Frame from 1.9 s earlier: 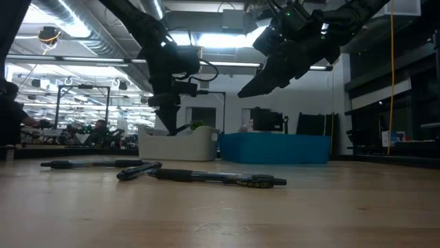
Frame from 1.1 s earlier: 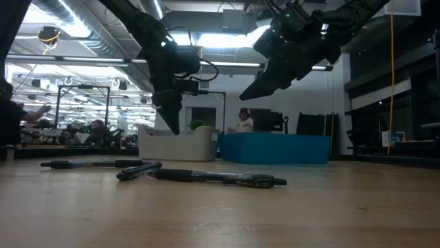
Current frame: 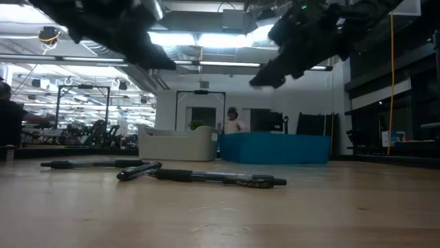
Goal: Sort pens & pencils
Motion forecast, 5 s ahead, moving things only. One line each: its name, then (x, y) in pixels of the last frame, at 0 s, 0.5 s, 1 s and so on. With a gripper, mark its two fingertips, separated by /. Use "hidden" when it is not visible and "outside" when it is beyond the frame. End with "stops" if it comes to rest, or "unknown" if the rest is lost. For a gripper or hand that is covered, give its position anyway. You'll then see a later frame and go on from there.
black pen: (96, 164) (96, 164) (96, 164) (96, 164) (96, 164) (96, 164) (96, 164) (95, 164) (94, 165) (98, 159) (106, 143)
robot's left gripper: (175, 67)/(173, 66) (158, 55)/(155, 51) (148, 48)/(143, 44) (136, 69)/(132, 64) (125, 99)/(123, 97) (101, 138)/(100, 138) (106, 139)/(106, 138) (93, 167)/(92, 168) (89, 174)/(87, 176) (90, 175)/(90, 175) (103, 155)/(103, 155)
robot's right gripper: (257, 76)/(249, 84) (293, 39)/(281, 50) (305, 28)/(288, 42) (306, 27)/(289, 41) (306, 27)/(289, 41) (306, 29)/(289, 43) stops

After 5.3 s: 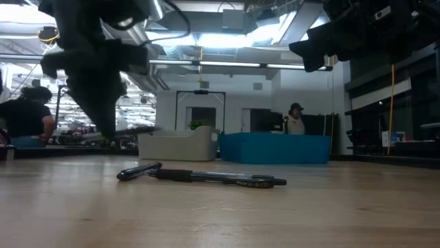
black pen: (110, 134) (118, 111) (127, 87) (135, 64) (138, 69) (146, 80) (158, 89) (169, 101) (173, 119) (172, 115) hidden
robot's left gripper: (110, 137)/(110, 137) (116, 91)/(116, 91) (132, 69)/(131, 69) (137, 67)/(136, 67) (140, 71)/(140, 71) (147, 78)/(148, 77) (155, 91)/(156, 91) (172, 102)/(172, 102) (173, 122)/(173, 122) (172, 114)/(172, 114) (173, 141)/(173, 141)
robot's right gripper: (307, 33)/(290, 46) (308, 35)/(290, 48) (308, 35)/(290, 48) (308, 35)/(290, 48) (308, 35)/(290, 48) (308, 36)/(290, 48) (302, 39)/(287, 50) (300, 40)/(286, 51) (301, 44)/(287, 54) stops

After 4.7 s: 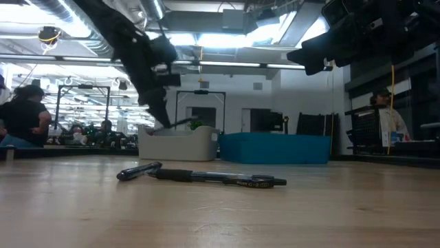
robot's left gripper: (169, 128)/(169, 128) (172, 144)/(172, 144) (173, 142)/(172, 143) (175, 114)/(176, 113) (196, 78)/(195, 76) (168, 65)/(167, 63) (147, 66)/(145, 64) (125, 62)/(122, 60) (121, 77)/(119, 76) (121, 81)/(118, 80) (121, 81)/(118, 80)
robot's right gripper: (302, 45)/(287, 56) (302, 47)/(288, 57) (303, 48)/(288, 58) (303, 50)/(289, 60) (305, 46)/(291, 60) (297, 42)/(286, 56) (267, 36)/(259, 52) (220, 59)/(219, 74) (217, 104)/(221, 117) (209, 105)/(215, 121) (201, 138)/(207, 147)

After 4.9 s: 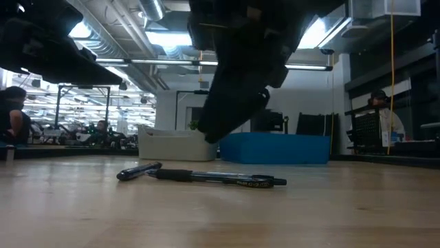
black Pilot G-2 pen: (216, 178) (216, 178) (215, 177) (213, 176) (212, 150) (214, 101) (222, 78) (231, 54) (229, 48) (220, 58) hidden
robot's left gripper: (121, 81)/(118, 80) (121, 81)/(118, 80) (121, 81)/(118, 80) (121, 81)/(118, 80) (121, 81)/(118, 80) (122, 77)/(119, 77) (122, 76)/(120, 74) (134, 52)/(131, 49) (159, 54)/(157, 50) (195, 56)/(193, 52) (218, 49)/(216, 44)
robot's right gripper: (201, 130)/(208, 141) (204, 198)/(211, 196) (224, 206)/(226, 204) (225, 205)/(225, 204) (220, 164)/(220, 165) (216, 83)/(216, 84) (230, 52)/(230, 53) (229, 50)/(229, 51) (227, 47)/(227, 49) (217, 59)/(217, 60) (217, 59)/(217, 59)

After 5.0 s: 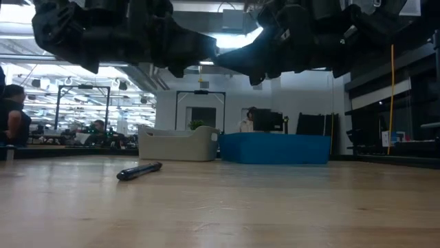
black Pilot G-2 pen: hidden (224, 230) (228, 230) (232, 230) (232, 230) (232, 230) (203, 222) (175, 213) (146, 205) (180, 150) (206, 104)
robot's left gripper: (218, 49)/(216, 44) (222, 67)/(221, 64) (216, 81)/(216, 79) (187, 85)/(184, 83) (175, 98)/(173, 96) (169, 107)/(166, 104) (166, 106)/(163, 104) (164, 104)/(160, 101) (164, 104)/(160, 101) (164, 105)/(160, 103) (174, 105)/(172, 103)
robot's right gripper: (217, 59)/(217, 59) (220, 74)/(220, 74) (237, 94)/(233, 99) (245, 68)/(233, 80) (242, 101)/(225, 108) (263, 154)/(231, 152) (287, 191)/(243, 182) (293, 233)/(259, 218) (262, 218)/(258, 216) (249, 154)/(247, 153) (241, 120)/(240, 120)

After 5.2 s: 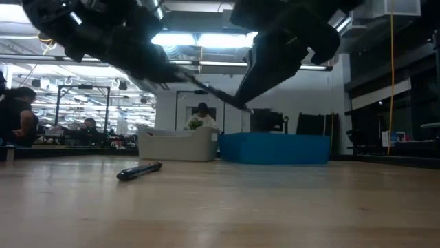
black Pilot G-2 pen: (212, 90) hidden (155, 164) (155, 164) (155, 164) (155, 164) (158, 164) (163, 163) stops
robot's left gripper: (188, 81)/(186, 79) (179, 58)/(177, 56) (178, 68)/(176, 67) (174, 95)/(172, 94) (160, 106)/(156, 105) (150, 137)/(145, 136) (151, 169)/(145, 170) (159, 151)/(154, 152) (158, 151)/(154, 153) (164, 154)/(160, 156) (158, 174)/(154, 175)
robot's right gripper: (236, 106)/(235, 106) (233, 82)/(232, 82) (232, 83)/(232, 83) (214, 86)/(213, 89) (221, 98)/(220, 101) (222, 99)/(221, 101) (223, 99)/(221, 101) (227, 102)/(224, 105) (230, 107)/(228, 109) stops

